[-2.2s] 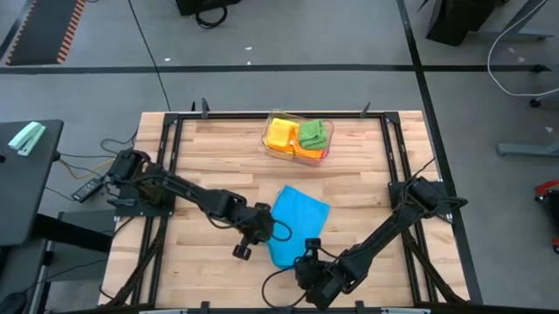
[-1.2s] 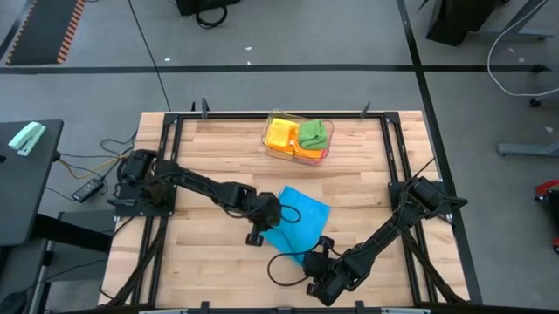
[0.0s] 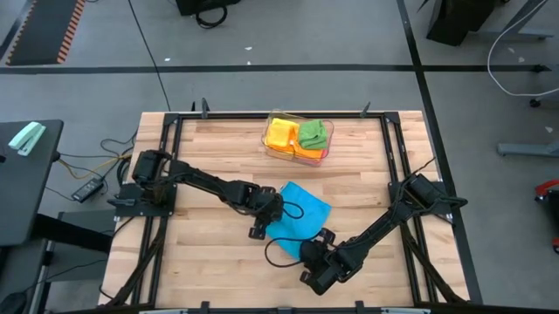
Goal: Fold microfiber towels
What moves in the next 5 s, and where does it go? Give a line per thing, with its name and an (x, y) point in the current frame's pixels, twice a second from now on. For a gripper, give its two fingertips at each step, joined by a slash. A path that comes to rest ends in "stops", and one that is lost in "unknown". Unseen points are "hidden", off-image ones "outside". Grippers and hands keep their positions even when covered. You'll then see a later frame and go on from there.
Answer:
robot's left gripper: (272, 219)/(272, 221) (275, 209)/(272, 220) (275, 222)/(271, 231) (275, 223)/(272, 231) (273, 223)/(271, 230) (269, 223)/(264, 233) (268, 219)/(260, 229) (268, 218)/(260, 227) (266, 218)/(261, 223) (263, 223)/(262, 224) (264, 229)/(263, 231)
robot's right gripper: (303, 256)/(306, 249) (311, 259)/(315, 248) (303, 262)/(306, 250) (298, 255)/(301, 245) (302, 257)/(305, 247) (302, 256)/(305, 246) (301, 256)/(304, 246) (300, 257)/(303, 247) (300, 257)/(303, 247) (302, 259)/(305, 248) (287, 258)/(289, 247)

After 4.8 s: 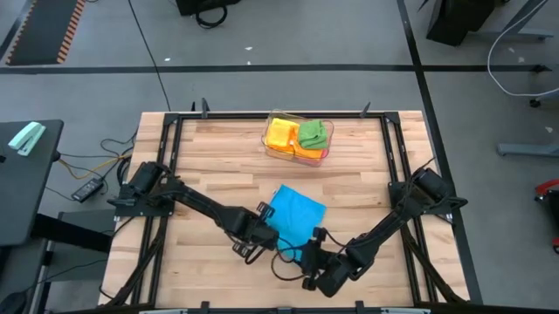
blue microfiber towel: (293, 222) (291, 222) (288, 222) (286, 222) (286, 221) (286, 221) (285, 221) (282, 225) (279, 229) (279, 242) (278, 244)
robot's left gripper: (262, 230)/(261, 230) (261, 229)/(261, 230) (261, 230)/(261, 230) (263, 226)/(263, 227) (264, 226)/(263, 228) (264, 227)/(263, 229) (263, 227)/(262, 229) (254, 238)/(253, 241) (252, 245)/(246, 259) (252, 252)/(247, 262) (254, 248)/(251, 256)
robot's right gripper: (292, 258)/(295, 247) (286, 258)/(289, 247) (283, 260)/(286, 248) (278, 255)/(283, 240) (269, 255)/(275, 242) (274, 253)/(280, 241) (283, 253)/(289, 243) (288, 255)/(289, 252) (288, 254)/(288, 252) (293, 268)/(293, 265) (292, 268)/(291, 265)

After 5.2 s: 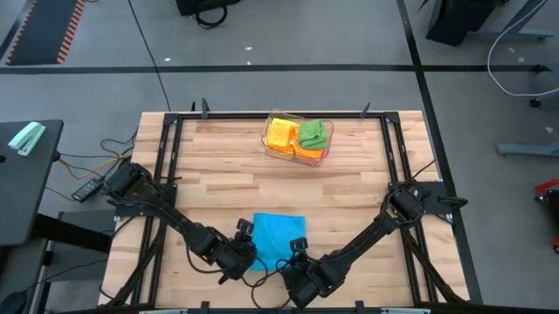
robot's left gripper: (255, 243)/(252, 251) (253, 241)/(251, 248) (252, 243)/(250, 250) (247, 246)/(245, 253) (250, 261)/(246, 278) (254, 255)/(252, 271) (257, 252)/(256, 263) (251, 254)/(250, 257) (247, 251)/(247, 253) (249, 247)/(249, 249) (251, 245)/(250, 246)
robot's right gripper: (291, 264)/(290, 261) (290, 256)/(290, 253) (289, 253)/(289, 250) (290, 253)/(290, 250) (290, 251)/(290, 249) (289, 251)/(290, 249) (289, 251)/(290, 249) (286, 255)/(286, 252) (278, 266)/(278, 263) (280, 272)/(280, 269) (284, 271)/(284, 266)

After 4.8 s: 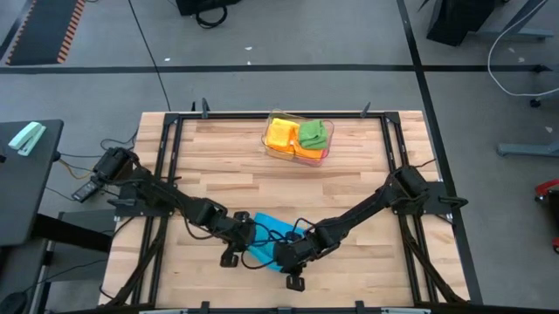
robot's left gripper: (249, 248)/(249, 250) (251, 242)/(251, 244) (253, 236)/(253, 238) (255, 230)/(254, 234) (258, 218)/(256, 230) (261, 229)/(257, 239) (263, 232)/(259, 241) (262, 227)/(260, 236) stops
robot's right gripper: (281, 273)/(281, 270) (286, 272)/(287, 261) (294, 264)/(295, 253) (292, 260)/(293, 251) (294, 260)/(295, 251) (295, 255)/(298, 246) (296, 253)/(299, 245) (296, 244)/(299, 234) (272, 259)/(272, 249) (278, 254)/(278, 245) (281, 254)/(281, 245)

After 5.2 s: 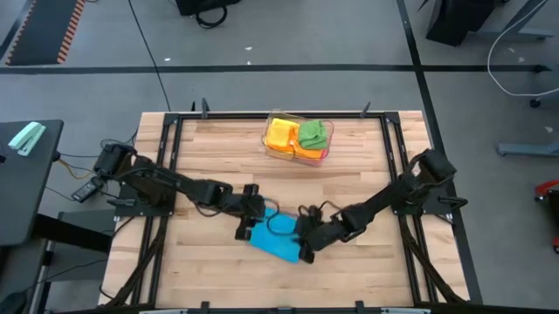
blue microfiber towel: (278, 235) (278, 234) (278, 234) (278, 232) (280, 231) (280, 229) (282, 228) (286, 229) stops
robot's left gripper: (265, 215)/(263, 222) (262, 208)/(261, 219) (262, 208)/(261, 218) (265, 219)/(265, 221) (267, 211)/(267, 212) (268, 201)/(266, 209) (266, 232)/(263, 240) (270, 228)/(268, 234) (274, 219)/(271, 229) (278, 218)/(275, 227) (279, 213)/(276, 222)
robot's right gripper: (290, 242)/(292, 233) (303, 230)/(309, 219) (300, 233)/(305, 224) (299, 229)/(300, 228) (303, 220)/(303, 220) (301, 223)/(301, 222) (301, 222)/(301, 222) (309, 228)/(309, 225) (322, 236)/(325, 228) (306, 241)/(309, 232) (306, 243)/(309, 235)

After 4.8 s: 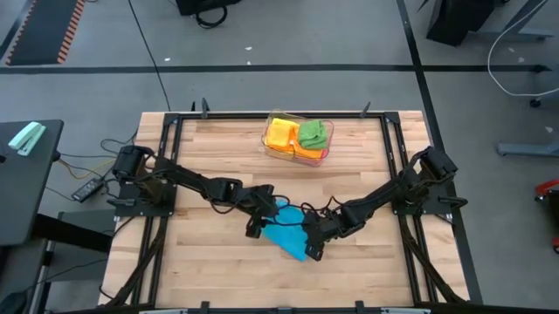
blue microfiber towel: (290, 230) (290, 230) (290, 231) (290, 231) (291, 230) (293, 227) (296, 222) (298, 220) stops
robot's left gripper: (278, 215)/(276, 224) (279, 213)/(277, 222) (280, 217)/(276, 228) (274, 219)/(272, 224) (277, 220)/(277, 221) (284, 211)/(283, 213) (288, 204)/(287, 206) (293, 194)/(292, 200) (298, 181)/(297, 194) (296, 198)/(293, 208) (290, 222)/(285, 232)
robot's right gripper: (306, 243)/(310, 234) (307, 241)/(308, 239) (305, 241)/(305, 241) (306, 241)/(306, 240) (308, 242)/(308, 242) (314, 236)/(314, 235) (316, 230)/(316, 229) (317, 232)/(319, 228) (320, 232)/(323, 227) (322, 227)/(325, 221) (307, 245)/(306, 235)

